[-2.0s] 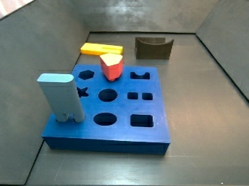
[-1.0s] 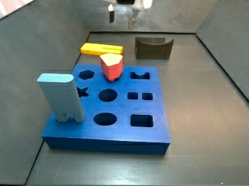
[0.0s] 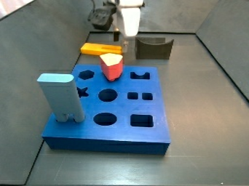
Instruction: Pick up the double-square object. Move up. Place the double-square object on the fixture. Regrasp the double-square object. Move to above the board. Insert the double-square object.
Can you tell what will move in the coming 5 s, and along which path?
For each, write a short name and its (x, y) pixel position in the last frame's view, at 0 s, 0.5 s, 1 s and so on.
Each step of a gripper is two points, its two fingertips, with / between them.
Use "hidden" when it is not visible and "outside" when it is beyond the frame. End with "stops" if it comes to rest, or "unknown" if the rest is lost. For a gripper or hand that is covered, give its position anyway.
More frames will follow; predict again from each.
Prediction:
yellow double-square peg: (102, 49) (102, 49) (102, 49) (102, 49) (102, 50) (103, 50) (104, 48) (103, 36) (103, 24) (101, 10) (106, 9)
gripper: (124, 53)/(117, 43) (118, 56)/(114, 47) (117, 57)/(115, 47) (112, 58)/(111, 48) (112, 55)/(111, 51) (113, 54)/(113, 50) (114, 52)/(114, 48) (114, 40)/(113, 36) (114, 28)/(113, 24) (113, 11)/(113, 8) (120, 13)/(116, 10)

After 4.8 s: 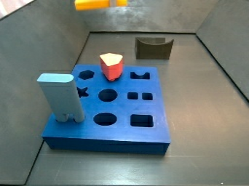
yellow double-square peg: (101, 3) (114, 17) (126, 22) (144, 14) (157, 3) (159, 4) (158, 11) (156, 33) (156, 41) stops
gripper: (114, 6)/(113, 3) (129, 18)/(123, 16) (142, 23)/(133, 21) (156, 18)/(145, 18) (162, 3)/(151, 4) (162, 2)/(151, 3) (160, 20)/(149, 20) (159, 40)/(149, 39) (165, 43)/(144, 43) (169, 26)/(146, 25) (175, 11)/(149, 9)

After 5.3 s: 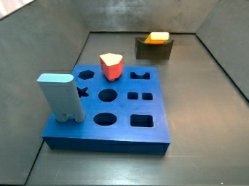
yellow double-square peg: (156, 41) (156, 41) (156, 41) (156, 41) (156, 41) (156, 41) (156, 41) (156, 41) (156, 40) (165, 29) (176, 15)
gripper: outside outside outside outside outside outside outside (175, 12)/(147, 12) (171, 30)/(146, 30) (166, 35)/(155, 35) (184, 14)/(170, 15)

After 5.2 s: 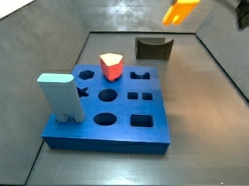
yellow double-square peg: (181, 9) (191, 0) hidden hidden (145, 0) (127, 0) (130, 2) (144, 28) (148, 42) (146, 52) (146, 57)
gripper: (190, 4)/(176, 5) outside outside outside outside outside outside (159, 5)/(134, 3) (170, 21)/(146, 18) (157, 38)/(136, 36) (157, 43)/(137, 41)

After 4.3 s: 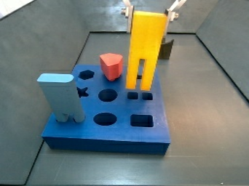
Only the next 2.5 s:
yellow double-square peg: (146, 50) (146, 55) (146, 60) (145, 66) (136, 77) (133, 82)
blue shape board: (109, 106) (109, 106) (109, 106) (107, 106) (102, 105) (100, 104)
red three-prong peg: (112, 67) (112, 67) (112, 67) (110, 67) (106, 66) (103, 65)
light blue two-prong peg: (62, 98) (62, 98) (62, 98) (59, 97) (54, 96) (53, 96)
gripper: (159, 33)/(139, 31) (157, 42)/(137, 41) (158, 45)/(139, 44) (159, 48)/(140, 47) (146, 65)/(128, 63) (145, 71)/(127, 70)

